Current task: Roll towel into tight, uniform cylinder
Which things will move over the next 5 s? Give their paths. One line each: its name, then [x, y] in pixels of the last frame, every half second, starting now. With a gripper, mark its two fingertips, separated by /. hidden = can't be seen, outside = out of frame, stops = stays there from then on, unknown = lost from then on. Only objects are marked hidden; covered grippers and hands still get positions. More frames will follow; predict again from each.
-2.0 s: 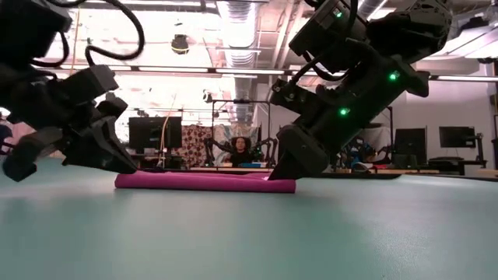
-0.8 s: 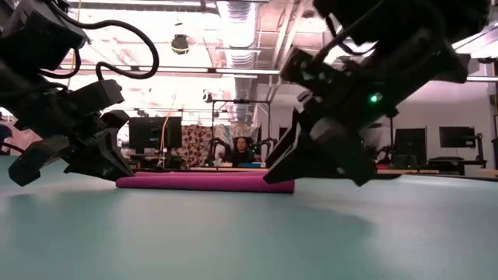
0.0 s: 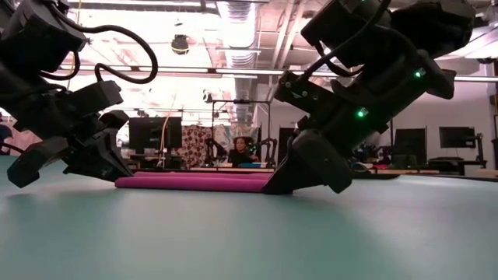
magenta towel: [205, 182] [201, 181] [201, 183] [201, 186] [198, 189] [195, 190] [196, 187] [197, 184] [191, 185] [181, 179] [172, 174]
left gripper: [129, 180]/[134, 176] [124, 180]/[128, 177] [136, 162]/[141, 158] [138, 164]/[143, 160] [131, 169]/[137, 163] [127, 163]/[133, 158] [127, 172]/[133, 168] [126, 180]/[133, 177] [122, 182]/[130, 179] [113, 181]/[122, 178] [103, 181]/[114, 178]
right gripper: [262, 192]/[266, 184] [268, 190]/[271, 182] [271, 193]/[275, 184] [282, 198]/[288, 185] [290, 202]/[296, 186] [286, 203]/[291, 187] [286, 188]/[292, 173] [281, 165]/[287, 153] [269, 164]/[276, 153] [264, 161]/[271, 151] [259, 157]/[265, 149]

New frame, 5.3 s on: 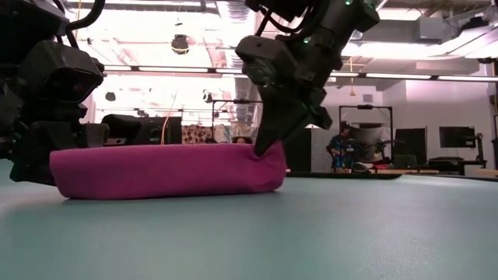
magenta towel: [167, 171] [160, 173] [154, 175] [144, 174] [136, 171] [136, 172] [138, 174] [146, 179] [153, 183] stops
left gripper: [97, 180]/[109, 177] [97, 180]/[109, 177] [97, 181]/[109, 178] [86, 179]/[97, 175] [72, 137]/[81, 132] [85, 98]/[93, 91] [107, 141]/[115, 135] [100, 167]/[109, 162] [94, 187]/[104, 184] stops
right gripper: [256, 156]/[261, 148] [245, 164]/[250, 156] [236, 173]/[240, 166] [231, 180]/[236, 173] [228, 180]/[233, 173] [228, 180]/[233, 173] [228, 180]/[234, 173] [231, 176]/[236, 169] [233, 167]/[236, 161] [233, 137]/[232, 131] [230, 140]/[228, 136]

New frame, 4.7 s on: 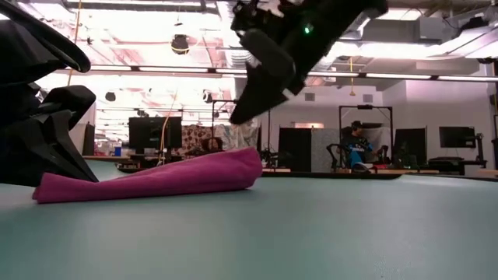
magenta towel: [153, 181] [153, 181] [153, 183] [153, 182] [150, 185] [145, 188] [143, 190] [156, 188] [151, 187] [145, 187] [143, 187]
left gripper: [90, 187]/[100, 184] [90, 187]/[100, 184] [90, 187]/[100, 184] [89, 187]/[100, 184] [89, 187]/[99, 183] [75, 188]/[87, 184] [58, 189]/[74, 185] [46, 189]/[67, 185] [49, 188]/[69, 184] stops
right gripper: [233, 124]/[230, 120] [229, 151]/[226, 146] [233, 159]/[231, 155] [225, 145]/[223, 141] [222, 170]/[220, 166] [233, 178]/[230, 174] [241, 169]/[237, 164] [229, 130]/[225, 124] [246, 155]/[241, 149] [272, 133]/[267, 125] [255, 151]/[250, 144]

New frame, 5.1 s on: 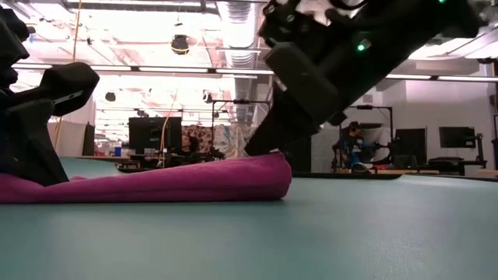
magenta towel: [143, 187] [143, 187] [136, 187] [136, 188] [155, 190] [153, 191] [150, 190] [149, 190] [160, 189] stops
left gripper: [51, 187]/[69, 183] [50, 187]/[68, 183] [45, 183]/[59, 180] [55, 173]/[65, 170] [118, 151]/[126, 145] [136, 166]/[145, 162] [143, 105]/[151, 101] [144, 155]/[153, 150] [141, 191]/[153, 186] stops
right gripper: [249, 156]/[244, 150] [240, 138]/[235, 130] [233, 164]/[229, 158] [233, 185]/[228, 180] [255, 189]/[249, 183] [256, 189]/[250, 183] [251, 187]/[245, 182] [248, 186]/[241, 181] [249, 165]/[242, 157] [249, 154]/[248, 135] [255, 172]/[258, 143]

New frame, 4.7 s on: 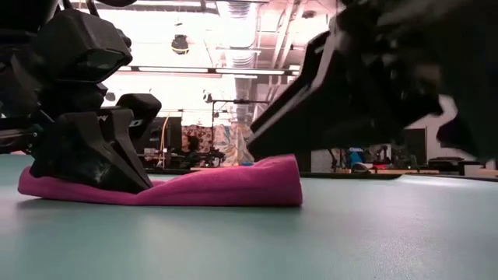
magenta towel: [163, 188] [162, 189] [161, 189] [160, 188] [176, 187] [186, 184] [185, 171] [176, 164] [160, 166] [145, 168] [136, 169]
left gripper: [140, 193]/[153, 187] [141, 193]/[154, 187] [141, 194]/[154, 187] [144, 169]/[155, 163] [155, 155]/[162, 150] [151, 177]/[160, 173] [139, 176]/[150, 173] [129, 177]/[142, 173] [122, 178]/[135, 174] [114, 179]/[127, 176] [99, 150]/[111, 146]
right gripper: [248, 152]/[251, 128] [259, 186]/[263, 154] [265, 205]/[273, 172] [264, 201]/[277, 180] [271, 202]/[286, 183] [279, 197]/[299, 187] [286, 166]/[307, 162] [281, 149]/[300, 145] [268, 151]/[285, 146] [255, 154]/[270, 148] [249, 164]/[263, 157]

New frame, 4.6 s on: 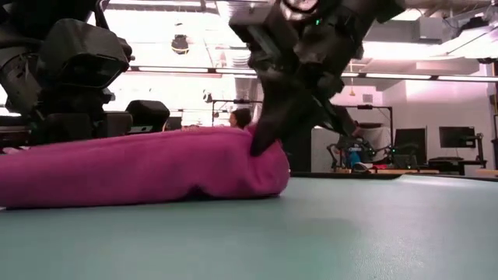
magenta towel: [142, 168] [135, 169] [128, 170] [124, 171] [126, 174] [132, 180] [145, 181] [154, 179] [153, 182] [158, 184] [171, 185]
left gripper: [113, 180]/[126, 176] [95, 143]/[107, 138] [78, 107]/[88, 101] [65, 85]/[74, 79] [74, 124]/[84, 117] [82, 172]/[92, 167] [78, 184]/[89, 181] [81, 184]/[91, 180] [81, 184]/[91, 181] [86, 184]/[96, 181] [100, 183]/[110, 181]
right gripper: [252, 155]/[267, 148] [248, 166]/[262, 160] [243, 178]/[258, 172] [240, 185]/[255, 179] [241, 184]/[255, 179] [241, 184]/[256, 179] [244, 174]/[258, 169] [253, 151]/[264, 148] [262, 141]/[268, 139] [256, 161]/[256, 158] [249, 168]/[246, 163]

